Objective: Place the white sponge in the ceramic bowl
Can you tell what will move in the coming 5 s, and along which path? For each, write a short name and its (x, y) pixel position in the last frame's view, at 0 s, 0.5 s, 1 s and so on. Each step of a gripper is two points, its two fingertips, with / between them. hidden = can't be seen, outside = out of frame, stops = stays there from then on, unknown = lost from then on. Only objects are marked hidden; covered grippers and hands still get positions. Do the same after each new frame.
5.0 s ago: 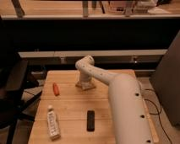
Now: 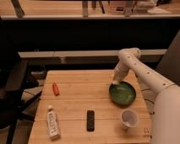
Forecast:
white sponge: (116, 81) (117, 81) (117, 81) (118, 80) (119, 80) (120, 80) (120, 80) (121, 80) (122, 80) (122, 80) (123, 80)
robot gripper: (113, 81)/(119, 82) (114, 81)/(120, 82) (115, 81)/(120, 82) (115, 81)/(121, 82) (116, 81)/(122, 82) (117, 81)/(123, 82) (117, 80)/(124, 82) (118, 80)/(124, 82) (119, 80)/(125, 82) (120, 80)/(126, 82) (120, 80)/(127, 82)

